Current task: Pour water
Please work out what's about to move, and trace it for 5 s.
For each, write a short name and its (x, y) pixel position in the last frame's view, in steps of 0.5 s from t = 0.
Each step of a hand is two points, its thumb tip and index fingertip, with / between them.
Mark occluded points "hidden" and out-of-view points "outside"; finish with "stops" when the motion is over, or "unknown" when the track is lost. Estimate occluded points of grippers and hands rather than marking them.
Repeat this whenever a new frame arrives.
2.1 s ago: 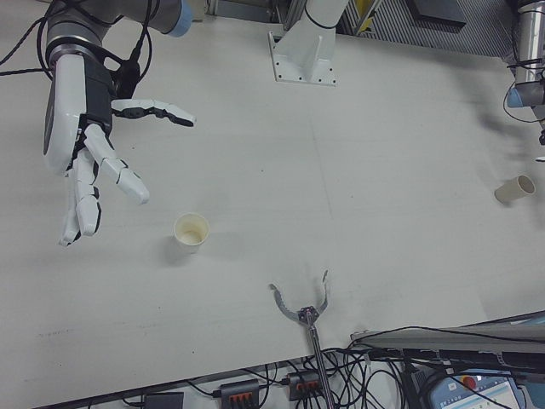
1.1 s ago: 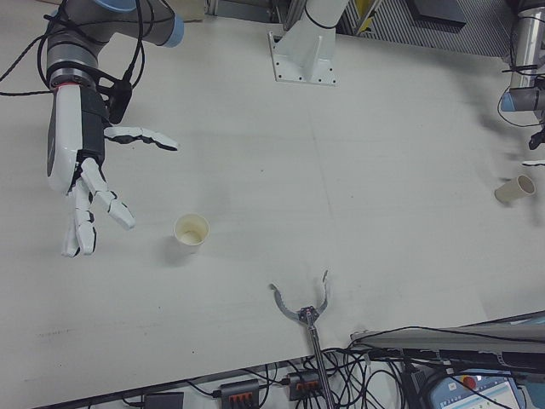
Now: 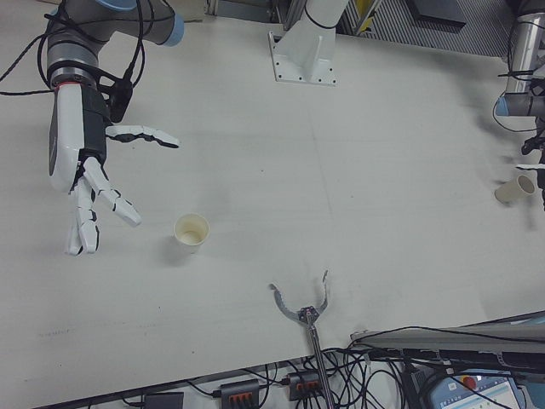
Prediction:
left robot hand: (179, 144)/(139, 224) (180, 144)/(143, 220) (182, 142)/(145, 218) (179, 138)/(139, 216) (176, 135)/(132, 214) (171, 132)/(125, 212) (165, 130)/(118, 210) (171, 147)/(129, 222) (185, 175)/(151, 242) (199, 203)/(173, 263) (202, 212)/(179, 267)
right robot hand: (516, 166)/(543, 208) (514, 168)/(543, 211) (511, 169)/(540, 212) (507, 169)/(534, 211) (504, 169)/(528, 210) (501, 170)/(523, 204) (500, 172)/(519, 196) stops

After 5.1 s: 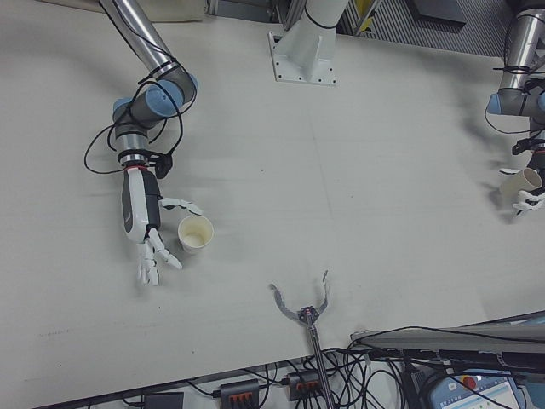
white paper cup: (196, 234) (198, 232) (201, 227) (209, 215) (229, 202) (276, 178) (327, 153) (377, 129) (381, 110) (381, 91) (381, 72)
white paper cup: (520, 183) (520, 183) (520, 183) (521, 182) (519, 180) (486, 174) (449, 168) (412, 161) (413, 161) (416, 161) (420, 161)
left robot hand: (203, 214)/(181, 268) (212, 213)/(195, 262) (221, 211)/(209, 253) (229, 203)/(221, 231) (251, 188)/(238, 220) (295, 165)/(292, 200) (343, 141)/(351, 178) (390, 117)/(411, 157) (392, 96)/(414, 129) (391, 75)/(412, 101) (390, 54)/(411, 73)
right robot hand: (500, 170)/(519, 193) (500, 170)/(519, 193) (500, 170)/(519, 192) (500, 169)/(519, 191) (498, 166)/(517, 189) (470, 160)/(481, 182) (439, 154)/(442, 174) (408, 147)/(402, 166) (406, 146)/(403, 166) (406, 145)/(406, 166) (407, 144)/(409, 166)

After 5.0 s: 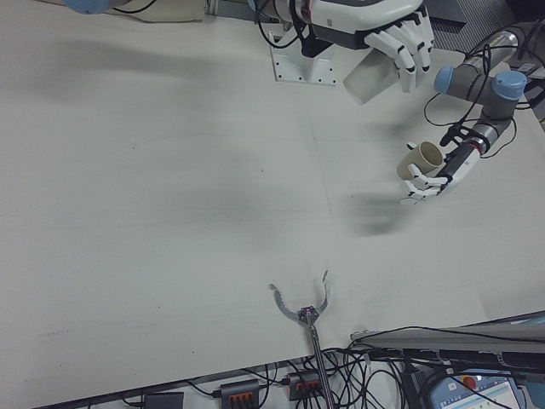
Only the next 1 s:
white paper cup: (381, 72) (271, 81) (181, 89)
white paper cup: (420, 161) (465, 173) (502, 183)
left robot hand: (390, 53)/(411, 72) (299, 67)/(294, 89) (224, 79)/(197, 102)
right robot hand: (407, 144)/(410, 166) (448, 157)/(457, 181) (481, 168)/(496, 193)

